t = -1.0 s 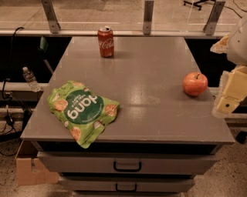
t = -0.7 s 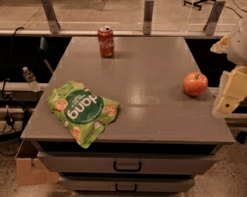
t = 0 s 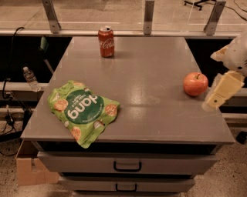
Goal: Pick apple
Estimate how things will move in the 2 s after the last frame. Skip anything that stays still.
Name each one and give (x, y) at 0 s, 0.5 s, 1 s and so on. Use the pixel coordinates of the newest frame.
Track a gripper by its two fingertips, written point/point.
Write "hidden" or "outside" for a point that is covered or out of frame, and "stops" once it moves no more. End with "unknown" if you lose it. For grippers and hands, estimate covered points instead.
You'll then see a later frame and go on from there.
red apple: (195, 84) (195, 84) (195, 84) (192, 80) (186, 68)
robot gripper: (206, 108)/(212, 57) (196, 105)/(208, 63) (190, 99)/(198, 70) (184, 90)/(189, 72) (179, 78)/(183, 61)

